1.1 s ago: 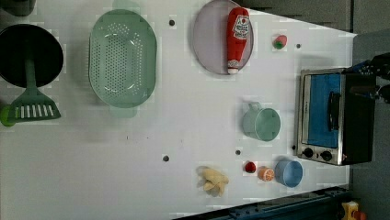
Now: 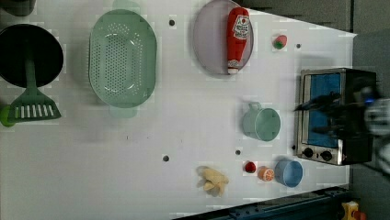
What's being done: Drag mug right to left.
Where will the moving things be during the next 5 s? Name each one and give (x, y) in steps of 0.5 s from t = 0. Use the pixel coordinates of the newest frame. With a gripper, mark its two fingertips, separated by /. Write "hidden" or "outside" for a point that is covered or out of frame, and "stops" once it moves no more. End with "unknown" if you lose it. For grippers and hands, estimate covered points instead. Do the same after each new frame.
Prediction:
green mug: (261, 123) (261, 123) (261, 123) (261, 123) (260, 123) (256, 123) (244, 123) (232, 123) (216, 123) (202, 123) (191, 123)
black robot gripper: (294, 110)/(312, 130) (278, 116)/(295, 129) (262, 121)/(277, 128) (246, 127)/(260, 126) (244, 124)/(253, 124) (240, 122)/(245, 122) (229, 123)/(233, 123) (217, 123)/(222, 123) (201, 125)/(206, 125) (188, 125)/(192, 125) (176, 126)/(181, 126)

